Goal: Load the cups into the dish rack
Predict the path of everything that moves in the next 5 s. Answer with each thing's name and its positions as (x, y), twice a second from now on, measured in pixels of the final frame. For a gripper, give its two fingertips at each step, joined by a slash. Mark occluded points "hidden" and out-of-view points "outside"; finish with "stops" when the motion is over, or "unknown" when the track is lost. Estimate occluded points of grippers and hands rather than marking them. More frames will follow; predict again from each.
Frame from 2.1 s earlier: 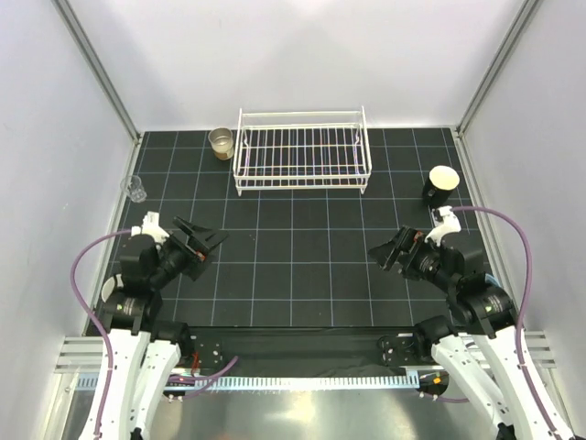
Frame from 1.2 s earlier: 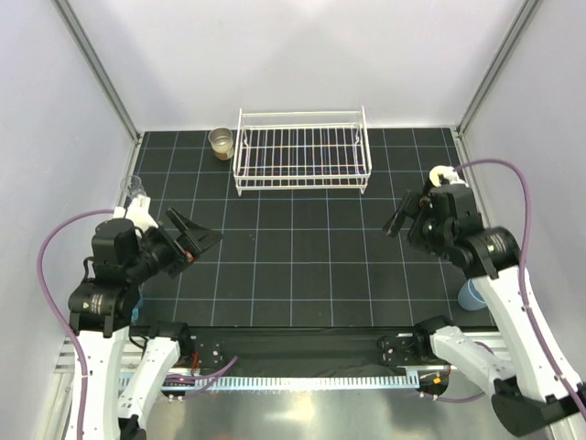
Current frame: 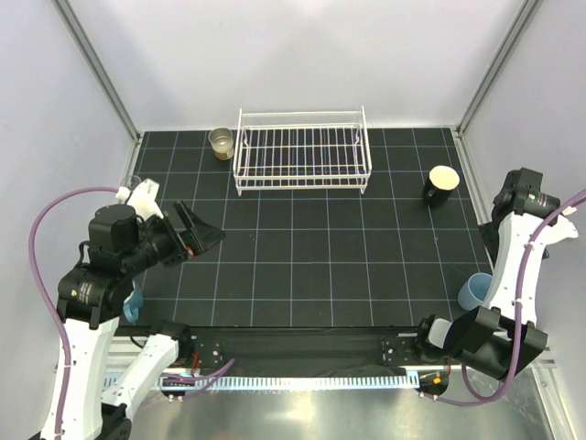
light blue plastic cup: (476, 291) (476, 291) (476, 291) (476, 291) (473, 283) (444, 238) (368, 179) (292, 170) (262, 164) (243, 161) (229, 160)
robot's left gripper: (198, 244)/(224, 232) (198, 249)/(224, 238) (198, 249)/(224, 238) (198, 249)/(225, 238) (199, 254)/(225, 242) (204, 256)/(227, 240) (221, 223)/(234, 202) (220, 198)/(225, 183) (214, 189)/(216, 178) (214, 172)/(214, 158) (213, 162)/(211, 149)
robot's right gripper: (490, 249)/(498, 270) (487, 264)/(493, 284) (482, 269)/(487, 289) (478, 272)/(483, 289) (477, 284)/(478, 284) (444, 211)/(444, 212) (367, 166)/(367, 166) (297, 173)/(296, 173) (279, 163)/(279, 163) (259, 156)/(258, 156) (239, 155)/(239, 155)

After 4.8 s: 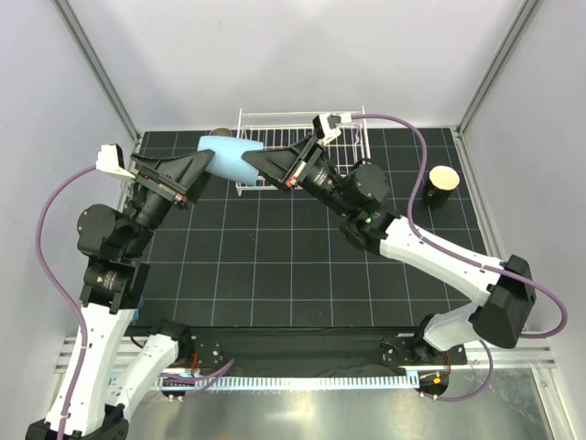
light blue plastic cup: (230, 159) (229, 162) (227, 166) (228, 168) (240, 157) (252, 147) (267, 127) (270, 125) (269, 129) (264, 131) (263, 130)
robot's left gripper: (213, 163)/(212, 149) (211, 159)/(209, 146) (209, 158)/(208, 149) (210, 162)/(214, 154) (207, 161)/(220, 152) (224, 152)/(242, 143) (253, 111)/(272, 106) (258, 111)/(276, 111) (259, 116)/(277, 116) (251, 121)/(268, 121) (252, 122)/(269, 120)
robot's right gripper: (244, 155)/(243, 155) (238, 156)/(238, 156) (236, 160)/(236, 160) (242, 176)/(245, 183) (312, 233)/(325, 233) (366, 279)/(380, 276) (393, 237)/(410, 234) (439, 235)/(452, 238) (411, 224)/(429, 228) (381, 226)/(405, 225) (372, 227)/(397, 224)

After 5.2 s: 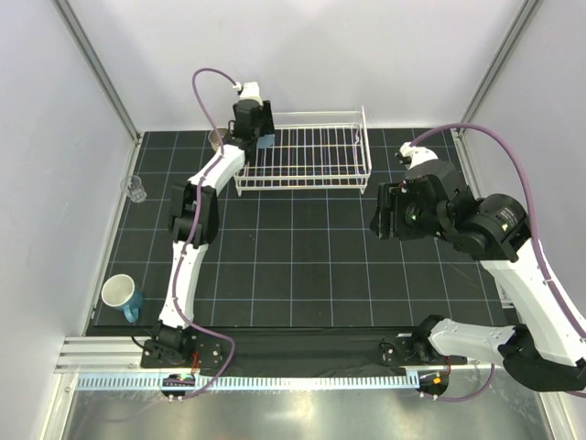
robot's left gripper: (252, 122)/(269, 120) (251, 122)/(268, 120) (249, 125)/(274, 121) (244, 108)/(271, 102) (257, 131)/(285, 123) (238, 182)/(268, 172) (207, 206)/(236, 190) (154, 220)/(179, 201) (124, 263)/(147, 242) (123, 280)/(146, 258) (122, 285)/(142, 264)
robot's right gripper: (373, 225)/(399, 222) (377, 221)/(402, 219) (381, 224)/(406, 222) (379, 228)/(403, 226) (393, 231)/(419, 230) (384, 247)/(416, 248) (381, 245)/(418, 246) (368, 253)/(402, 250) (362, 257)/(395, 250) (356, 258)/(388, 246) (354, 261)/(386, 246)

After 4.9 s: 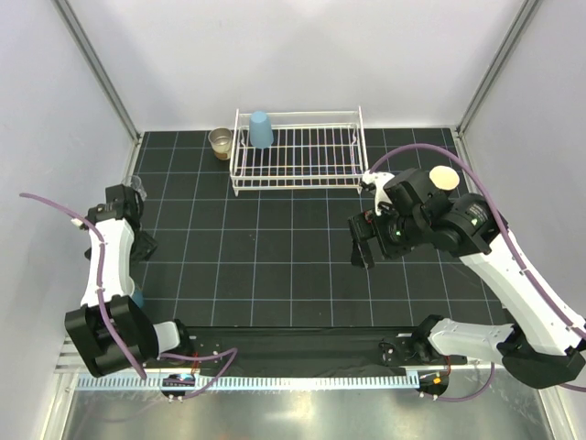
blue mug with yellow flower: (123, 295) hidden hidden (121, 293) (138, 278) (187, 254) (225, 217) (258, 175) (277, 135) (303, 143) (310, 139)
robot's left gripper: (122, 283)/(144, 261) (123, 282)/(139, 266) (127, 283)/(138, 273) (133, 278)/(133, 278) (141, 266)/(141, 266) (188, 238)/(188, 238) (213, 204)/(213, 204) (250, 157)/(250, 157) (256, 125)/(256, 125) (282, 132)/(282, 132) (289, 126)/(289, 126)
robot's right gripper: (354, 260)/(386, 246) (354, 262)/(385, 246) (353, 262)/(384, 246) (353, 261)/(384, 246) (353, 261)/(384, 246) (354, 273)/(384, 258) (344, 279)/(372, 267) (320, 246)/(343, 233) (298, 221)/(318, 208) (303, 179)/(314, 173) (302, 171)/(303, 171)

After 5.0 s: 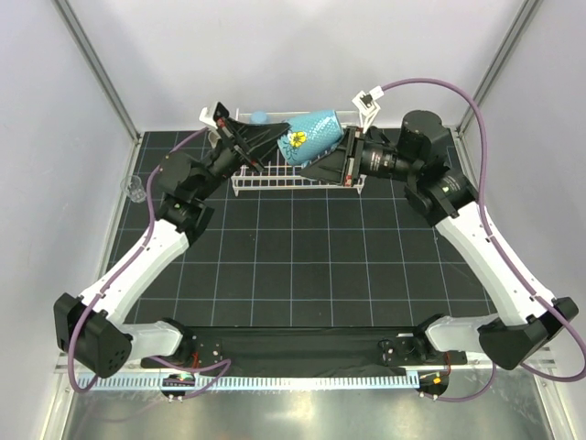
blue mug with yellow flower: (310, 138) (318, 151) (343, 174) (348, 159) (346, 128) (343, 128) (340, 134) stops
robot's left gripper: (290, 126)/(290, 126) (292, 163)/(275, 137) (267, 205)/(262, 177) (245, 195)/(268, 177) (194, 212)/(224, 202) (180, 207)/(216, 197) (164, 211)/(201, 200) (159, 208)/(196, 197) stops
robot's right gripper: (302, 172)/(304, 171) (310, 180)/(312, 180) (342, 207)/(345, 207) (345, 176)/(348, 176) (339, 136)/(343, 137) (339, 139)/(342, 140) (337, 151)/(340, 151) (338, 154)/(341, 154) (340, 153)/(343, 153) (337, 152)/(344, 153) (332, 149)/(346, 150)

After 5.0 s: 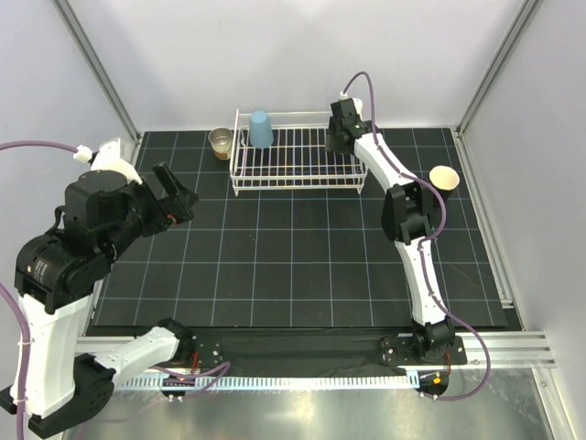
black mug with cream interior: (440, 185) (440, 185) (440, 185) (440, 185) (440, 185) (441, 186) (438, 186) (426, 180) (389, 157) (367, 171) (363, 184)
robot's left gripper: (159, 209)/(196, 196) (158, 223)/(193, 211) (171, 228)/(204, 217) (179, 223)/(213, 212) (183, 223)/(217, 211) (183, 220)/(217, 209) (180, 218)/(216, 207) (186, 225)/(220, 218) (226, 202)/(255, 193) (286, 209)/(304, 189) (301, 212)/(316, 190)
robot's right gripper: (332, 148)/(346, 150) (339, 115)/(355, 117) (405, 112)/(421, 120) (436, 151)/(447, 164) (436, 166)/(445, 177) (431, 174)/(437, 182) (437, 174)/(437, 174) (425, 169)/(426, 169) (395, 142)/(395, 142) (374, 157)/(374, 157) (374, 179)/(374, 179)

